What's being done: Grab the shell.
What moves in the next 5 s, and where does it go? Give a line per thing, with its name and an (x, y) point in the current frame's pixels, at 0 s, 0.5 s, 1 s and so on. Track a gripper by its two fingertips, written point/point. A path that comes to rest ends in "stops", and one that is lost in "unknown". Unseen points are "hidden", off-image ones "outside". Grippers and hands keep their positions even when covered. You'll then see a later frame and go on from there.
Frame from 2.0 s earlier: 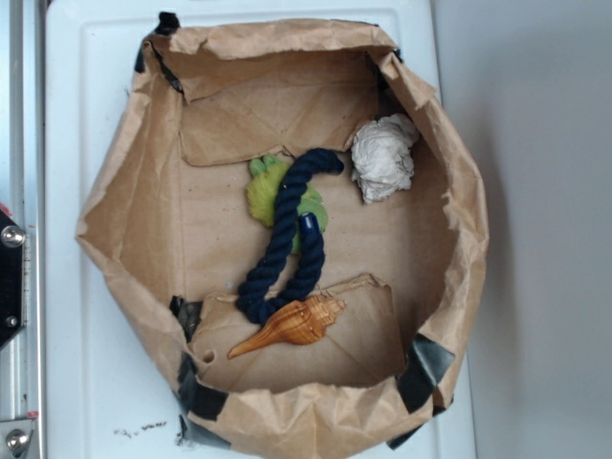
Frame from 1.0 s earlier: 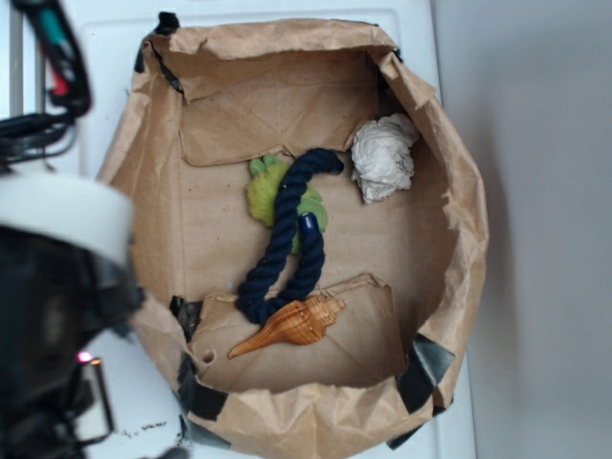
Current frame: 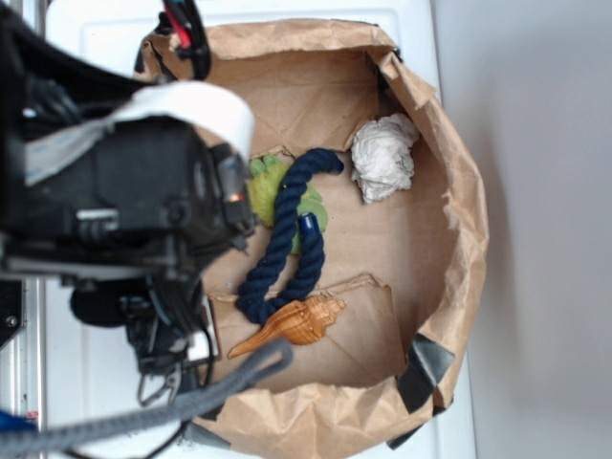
dark blue rope: (290, 239) (290, 239) hidden (290, 239) (290, 239) (290, 239) (293, 238) (300, 237) (312, 240) (300, 237) (295, 235)
green plush toy: (284, 202) (284, 202) hidden (284, 202) (284, 202) (284, 202) (286, 200) (290, 200) (297, 205) (290, 201) (287, 198)
black robot gripper: (225, 234)/(196, 330) (273, 226)/(248, 318) (311, 215)/(292, 296) (244, 218)/(228, 299) (268, 258)/(268, 335) (272, 278)/(292, 351) (296, 282)/(325, 352) (306, 287)/(331, 351) (316, 296)/(325, 349) (301, 308)/(309, 337) (304, 311)/(313, 331)

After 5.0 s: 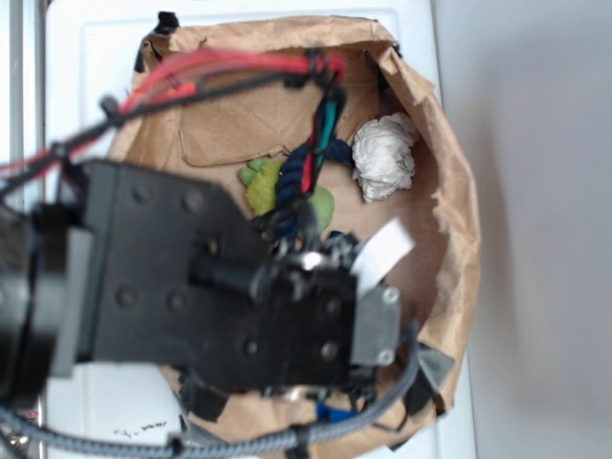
black robot gripper: (304, 311)/(313, 331) (303, 298)/(312, 319) (285, 296)/(295, 319) (267, 296)/(272, 352) (266, 292)/(266, 373) (256, 292)/(255, 375) (247, 292)/(245, 378) (277, 290)/(279, 373) (308, 289)/(314, 368) (311, 295)/(321, 365) (307, 307)/(324, 359)

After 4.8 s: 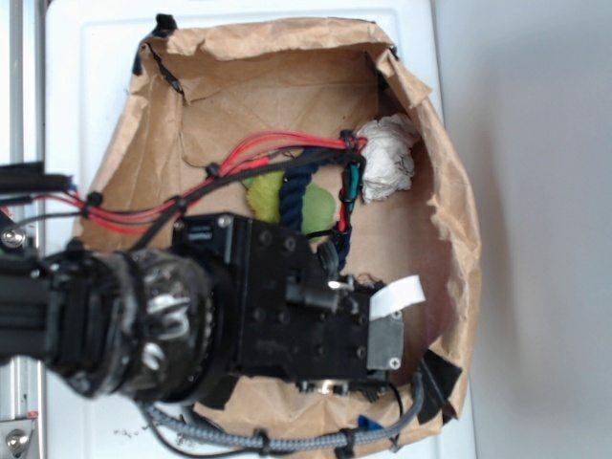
orange conch shell: hidden hidden (286, 348) (292, 319) (295, 292) hidden hidden hidden (284, 297) (284, 310) (284, 323)
black robot gripper: (308, 301)/(323, 363) (304, 314)/(323, 354) (294, 317)/(314, 356) (294, 286)/(317, 328) (296, 257)/(324, 303) (277, 253)/(301, 296) (275, 254)/(299, 295) (281, 259)/(304, 298) (284, 266)/(308, 305) (285, 277)/(311, 319) (285, 287)/(315, 333)

